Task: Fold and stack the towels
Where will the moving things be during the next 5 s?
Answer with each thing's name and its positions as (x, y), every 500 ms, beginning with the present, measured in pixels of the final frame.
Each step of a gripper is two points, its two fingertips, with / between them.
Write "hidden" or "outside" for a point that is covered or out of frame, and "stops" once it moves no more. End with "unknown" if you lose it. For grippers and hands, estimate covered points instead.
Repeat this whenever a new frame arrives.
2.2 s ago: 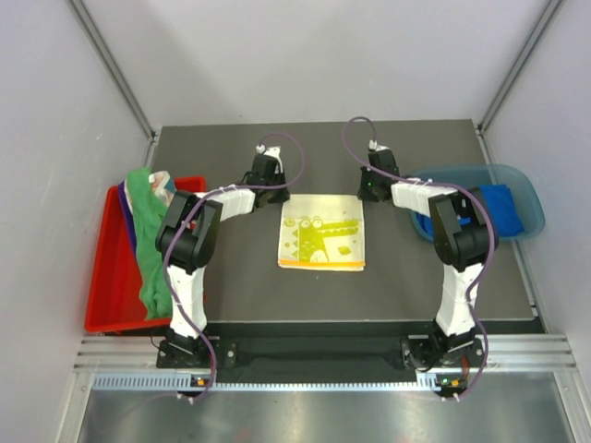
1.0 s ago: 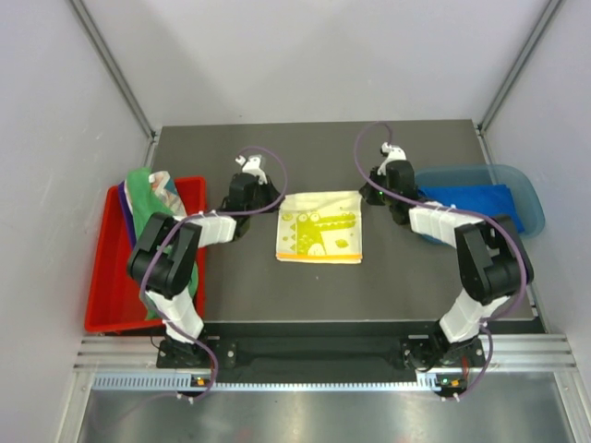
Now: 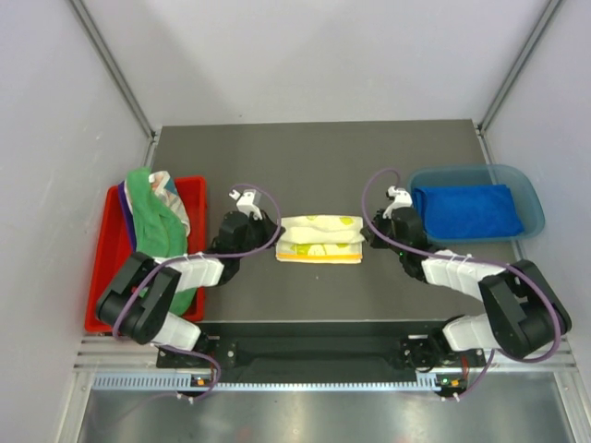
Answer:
yellow crocodile-print towel: (319, 239) (319, 241) (319, 242) (319, 242) (319, 242) (319, 242) (319, 242) (319, 242) (320, 242) (337, 238) (366, 227)
robot's left gripper: (284, 229)/(284, 229) (281, 236)/(281, 236) (276, 245)/(282, 245) (278, 227)/(282, 226) (284, 253)/(285, 253) (282, 249)/(284, 249) (293, 232)/(296, 232) (308, 250)/(311, 250) (305, 247)/(308, 247) (287, 215)/(290, 215) (269, 233)/(272, 234)
robot's right gripper: (362, 230)/(363, 230) (363, 237)/(363, 237) (361, 245)/(366, 245) (356, 235)/(362, 236) (352, 256)/(355, 256) (353, 253)/(359, 253) (361, 244)/(376, 247) (347, 240)/(362, 242) (346, 240)/(349, 241) (366, 238)/(367, 238) (393, 211)/(394, 211)

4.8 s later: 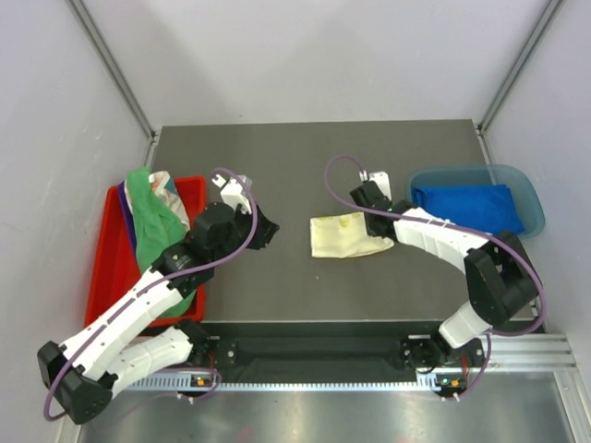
yellow crocodile-print towel: (350, 235) (385, 218) (420, 200) (445, 193) (466, 197) (474, 203) stops
robot's left gripper: (275, 226)/(278, 226) (264, 242)/(267, 243) (248, 247)/(253, 249) (243, 247)/(248, 248) (243, 247)/(248, 249) (243, 247)/(249, 249) (242, 246)/(247, 248) (238, 243)/(245, 244) (194, 230)/(213, 223) (156, 237)/(167, 226) (149, 233)/(158, 222)
robot's right gripper: (381, 226)/(382, 226) (416, 201)/(417, 200) (453, 189)/(453, 189) (481, 186)/(481, 186) (488, 190)/(496, 189) (480, 195)/(509, 196) (444, 183)/(472, 189) (406, 198)/(436, 204) (381, 215)/(410, 217) (372, 217)/(399, 217) (367, 221)/(393, 220)

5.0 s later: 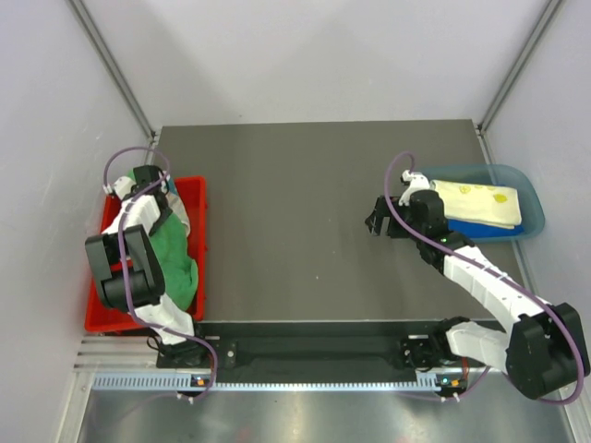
robot's left gripper: (150, 232)/(158, 222) (156, 229)/(157, 227) (149, 210)/(149, 210) (148, 207)/(148, 206) (153, 219)/(155, 217) (151, 238)/(160, 226) (154, 251)/(163, 240) (150, 238)/(159, 223) (155, 234)/(162, 224) (155, 220)/(155, 220) (147, 206)/(147, 206)

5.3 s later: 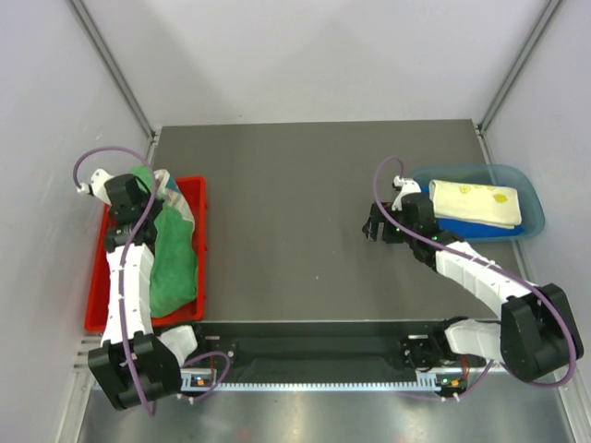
green towel: (166, 247) (171, 246) (227, 231) (285, 250) (297, 265) (297, 265) (297, 265) (301, 264) stops
robot's left gripper: (152, 201)/(152, 201) (168, 175)/(168, 175) (268, 175)/(268, 175) (337, 252)/(337, 252) (330, 272)/(344, 276) (274, 217)/(285, 214) (275, 218)/(285, 217) (275, 222)/(284, 221) (275, 220)/(286, 219) (277, 218)/(287, 218) (284, 218)/(284, 218)
robot's right gripper: (364, 229)/(388, 228) (363, 227)/(387, 226) (365, 226)/(390, 225) (374, 223)/(401, 225) (373, 227)/(399, 230) (355, 253)/(371, 254) (354, 252)/(355, 252) (373, 240)/(373, 240) (374, 234)/(382, 235) (363, 243)/(377, 244) (362, 241)/(366, 241)

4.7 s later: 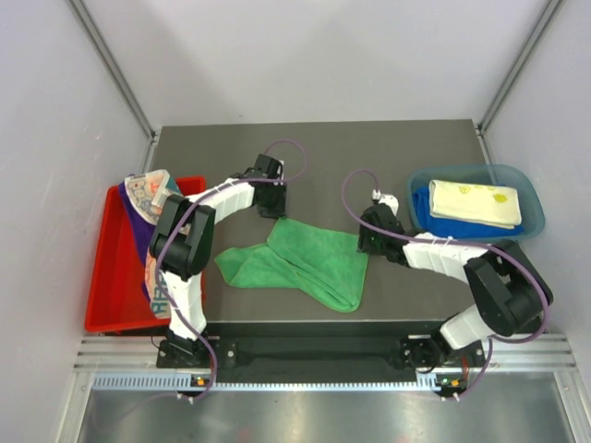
green towel: (304, 264) (304, 264) (306, 255) (309, 215) (326, 171) (331, 169) (326, 179) (332, 189) (328, 183) (330, 179) (332, 176)
robot's left gripper: (279, 218)/(285, 218) (283, 218)/(283, 218) (278, 204)/(278, 204) (267, 153)/(267, 153) (254, 96)/(254, 96) (245, 91)/(245, 91) (233, 95)/(233, 95) (244, 107)/(244, 107) (267, 88)/(267, 88) (271, 99)/(271, 99) (277, 98)/(277, 98)
robot's right gripper: (360, 244)/(372, 245) (364, 241)/(365, 241) (368, 234)/(368, 234) (383, 166)/(384, 166) (412, 112)/(412, 112) (430, 110)/(430, 109) (434, 124)/(434, 123) (415, 121)/(416, 121) (397, 98)/(397, 98) (377, 98)/(377, 98) (379, 85)/(379, 85)

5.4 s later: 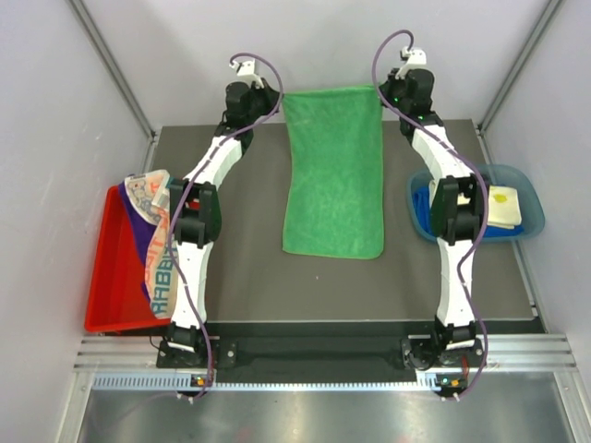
green towel: (334, 174) (335, 192) (335, 203) (334, 210) (334, 212) (334, 214) stops
robot's left gripper: (280, 94)/(280, 94) (286, 139)/(286, 139) (284, 150)/(284, 150) (283, 175)/(283, 175) (284, 183)/(284, 183) (283, 192)/(283, 192) (284, 203)/(284, 203) (284, 220)/(284, 220) (287, 232)/(287, 232) (283, 240)/(285, 240) (282, 238)/(288, 238)
robot's right gripper: (380, 89)/(380, 89) (384, 129)/(384, 129) (388, 153)/(388, 153) (383, 183)/(383, 183) (384, 192)/(384, 192) (384, 201)/(384, 201) (385, 213)/(385, 213) (384, 225)/(384, 225) (381, 236)/(382, 236) (382, 235)/(388, 236) (380, 229)/(390, 231)

